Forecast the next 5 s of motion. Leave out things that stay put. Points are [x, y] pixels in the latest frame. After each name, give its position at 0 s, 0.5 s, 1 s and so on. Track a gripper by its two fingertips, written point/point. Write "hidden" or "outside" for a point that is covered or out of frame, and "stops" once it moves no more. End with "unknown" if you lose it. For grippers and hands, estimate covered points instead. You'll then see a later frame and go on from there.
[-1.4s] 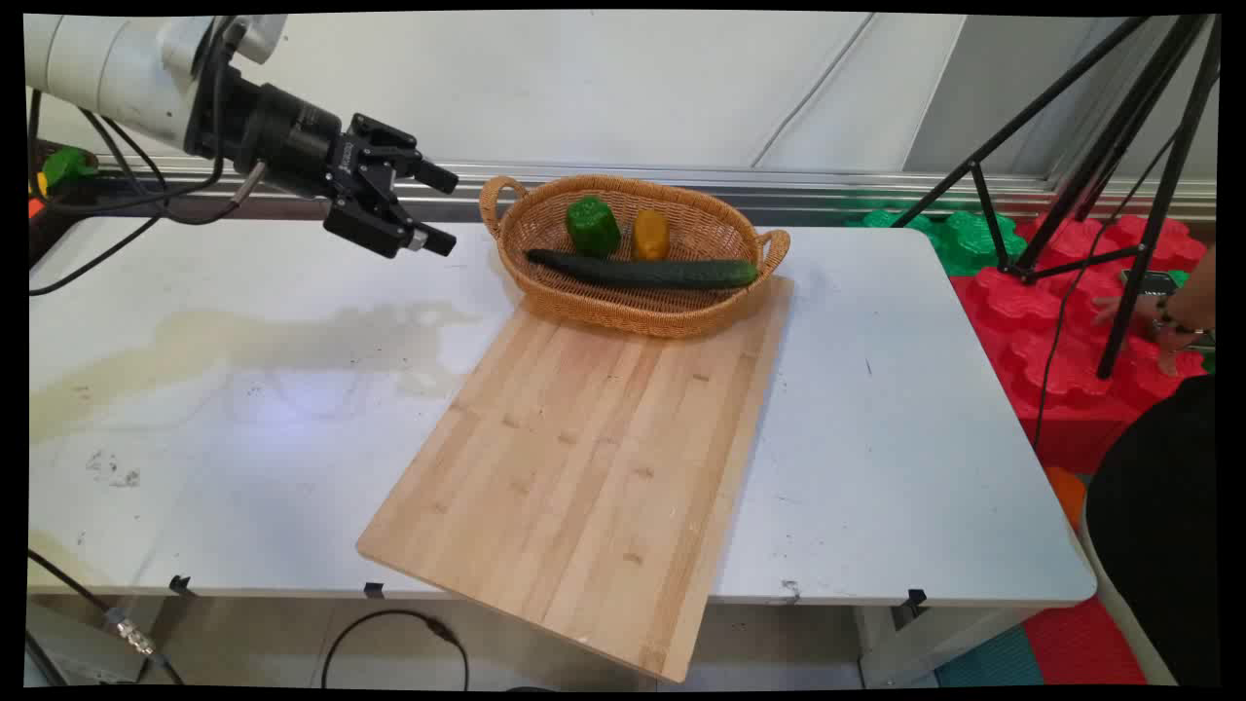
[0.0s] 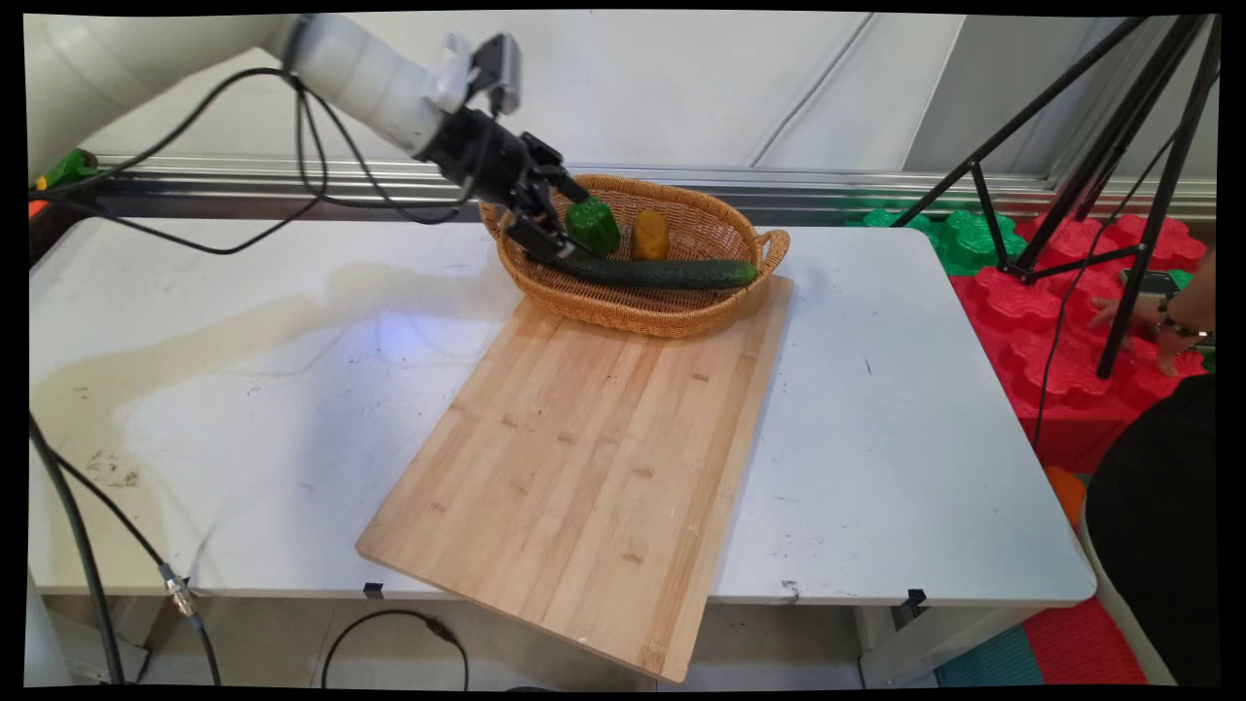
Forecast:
long green cucumber: [644, 273] [644, 273] [644, 273] [644, 273] [644, 273] [642, 267] [639, 256] [633, 224] [612, 200] [566, 212] [528, 261]
black robot gripper: [570, 253]/[586, 197] [609, 272]/[627, 217] [641, 284]/[658, 232] [654, 284]/[670, 243] [668, 284]/[682, 254] [666, 276]/[678, 252] [657, 263]/[669, 241] [645, 228]/[659, 205] [627, 202]/[641, 177] [583, 211]/[595, 184] [545, 259]/[557, 230]

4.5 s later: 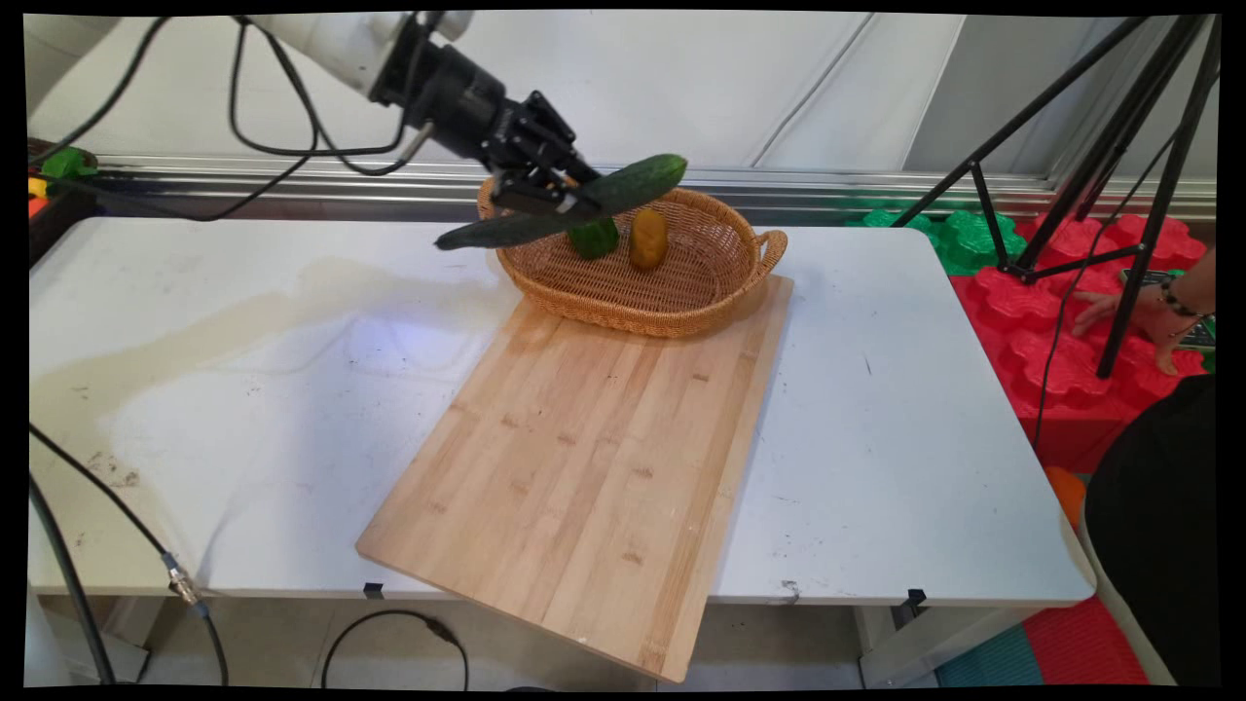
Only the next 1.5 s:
long green cucumber: [568, 208] [530, 258] [537, 317] [548, 377]
black robot gripper: [586, 208]/[598, 181] [548, 256]/[559, 227] [561, 318]/[572, 290] [578, 381]/[588, 354]

